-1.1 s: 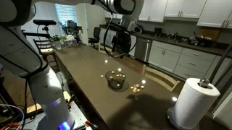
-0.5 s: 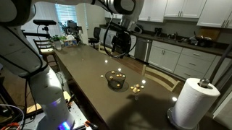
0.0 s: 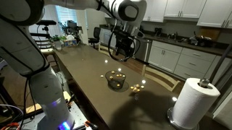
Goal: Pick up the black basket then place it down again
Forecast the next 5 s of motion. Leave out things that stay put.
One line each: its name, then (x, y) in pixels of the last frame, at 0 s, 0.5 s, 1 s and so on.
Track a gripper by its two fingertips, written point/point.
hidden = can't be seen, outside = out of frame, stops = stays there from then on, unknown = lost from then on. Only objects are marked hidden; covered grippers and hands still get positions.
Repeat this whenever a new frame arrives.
black mesh basket: (116, 80) (116, 80) (116, 80) (116, 80) (115, 80) (114, 79) (114, 76) (116, 72) (118, 70) (120, 68) (121, 67)
gripper: (125, 62)/(117, 56) (128, 68)/(120, 63) (128, 77)/(120, 72) (126, 86)/(120, 81) (123, 84)/(120, 82) (121, 81)/(120, 81) (121, 78)/(121, 78) (121, 74)/(121, 74) (121, 73)/(120, 73) (120, 73)/(120, 72) (119, 66)/(119, 66)

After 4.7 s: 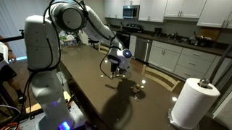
black mesh basket: (120, 68) (122, 66) (123, 65) (125, 65) (126, 67) (126, 69) (125, 71) (124, 74) (123, 75) stops
gripper: (120, 71)/(120, 71) (119, 64)/(119, 64) (121, 65)/(121, 64) (121, 67)/(121, 67) (121, 69)/(121, 69) (119, 69)/(120, 69) (118, 72)/(118, 72) (116, 74)/(116, 74) (115, 75)/(115, 75) (114, 76)/(115, 76) (114, 77)/(115, 77)

